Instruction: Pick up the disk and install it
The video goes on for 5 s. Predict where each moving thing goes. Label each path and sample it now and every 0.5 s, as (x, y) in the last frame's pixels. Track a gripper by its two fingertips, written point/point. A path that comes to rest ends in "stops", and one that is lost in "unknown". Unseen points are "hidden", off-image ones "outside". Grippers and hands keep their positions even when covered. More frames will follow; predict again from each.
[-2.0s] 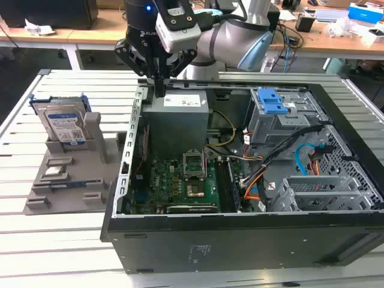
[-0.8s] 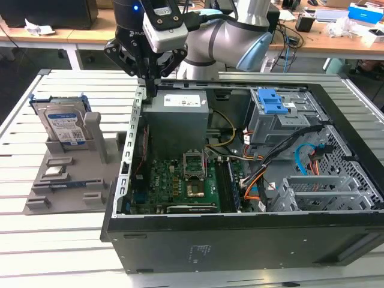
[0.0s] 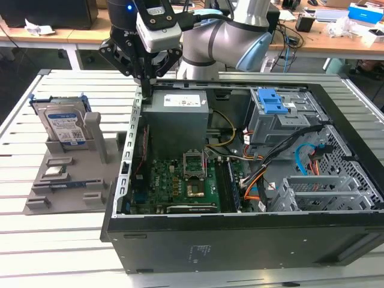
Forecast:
gripper: (150, 94)/(150, 94) (146, 94)/(145, 94) (143, 94)/(142, 94) (140, 94)/(139, 94) (136, 94)/(136, 94) (132, 94)/(132, 94) (129, 94)/(129, 94) (126, 94)/(126, 94) (122, 94)/(122, 94) (117, 94)/(117, 94) (112, 94)/(111, 94)

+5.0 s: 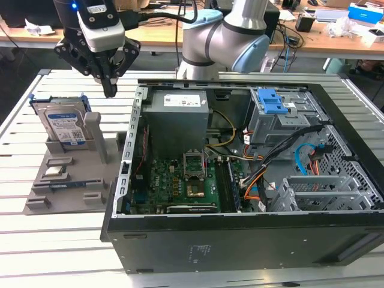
gripper: (112, 94)/(111, 94) (108, 94)/(107, 94) (104, 94)/(103, 94) (100, 94)/(99, 94) (96, 94)/(96, 94) (92, 94)/(92, 94) (88, 94)/(88, 94) (85, 94)/(84, 94) (80, 94)/(79, 94) (76, 94)/(76, 94) (73, 94)/(72, 94)

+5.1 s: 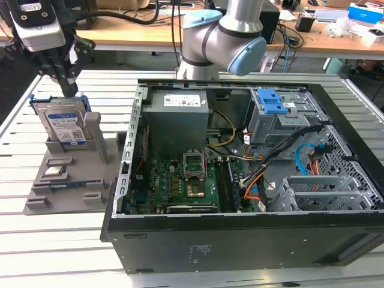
gripper: (72, 94)/(71, 94) (67, 94)/(67, 94) (65, 94)/(65, 94) (62, 94)/(62, 94) (54, 94)/(54, 94) (47, 94)/(46, 94) (42, 94)/(42, 94) (41, 93)/(41, 93) (37, 93)/(37, 93) (32, 93)/(32, 93) (31, 93)/(30, 93)

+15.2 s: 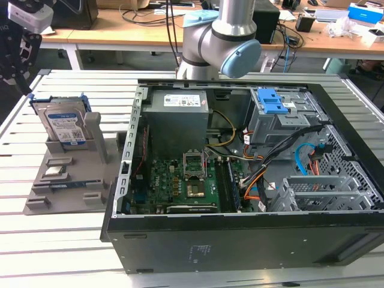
gripper: (26, 92)/(26, 93) (26, 92)/(25, 93) (25, 93)/(25, 93) (25, 93)/(25, 93) (25, 93)/(25, 93) (25, 93)/(24, 93) (24, 93)/(24, 93) (24, 93)/(24, 93) (24, 93)/(23, 93) (25, 92)/(22, 94) (28, 88)/(18, 98)

